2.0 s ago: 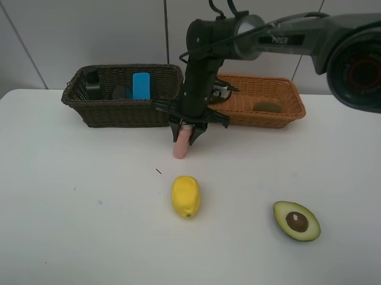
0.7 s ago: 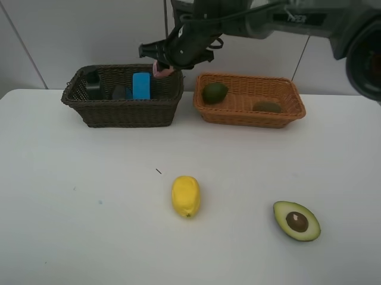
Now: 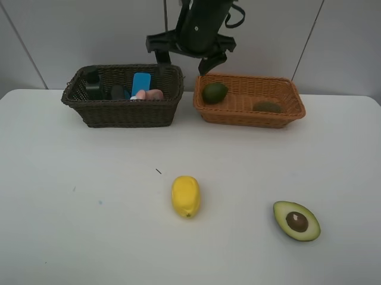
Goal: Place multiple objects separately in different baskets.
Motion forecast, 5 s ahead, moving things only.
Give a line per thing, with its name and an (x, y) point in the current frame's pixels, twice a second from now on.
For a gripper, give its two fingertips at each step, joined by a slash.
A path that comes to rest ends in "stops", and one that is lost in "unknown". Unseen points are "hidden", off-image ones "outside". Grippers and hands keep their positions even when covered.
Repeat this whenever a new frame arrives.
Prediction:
yellow lemon: (186, 196) (186, 196) (186, 196) (186, 196) (186, 196) (209, 148) (233, 101) (242, 93) (236, 101) stops
black gripper: (165, 71)/(202, 75) (140, 127)/(189, 118) (176, 204)/(223, 184) (160, 206)/(207, 193) (162, 216)/(205, 202) (191, 163)/(226, 154) (219, 110)/(247, 105) (236, 99)/(265, 95) (240, 107)/(274, 97) (263, 138)/(301, 120) (292, 189)/(331, 165)

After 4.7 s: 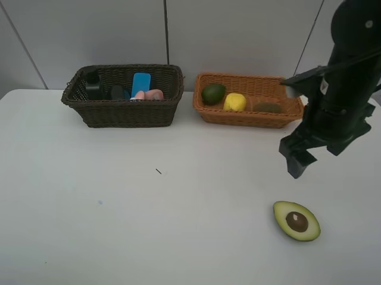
avocado half with pit: (296, 221) (296, 221) (296, 221) (296, 221) (296, 221) (298, 221) (297, 189) (280, 103) (275, 91) (271, 100) (271, 100)
black gripper: (296, 178)/(335, 154) (289, 197)/(327, 174) (283, 217)/(320, 194) (279, 224)/(317, 201) (280, 231)/(315, 207) (284, 241)/(313, 216) (285, 206)/(308, 183) (265, 111)/(291, 100) (262, 95)/(290, 90) (269, 88)/(304, 85) (308, 62)/(351, 60)

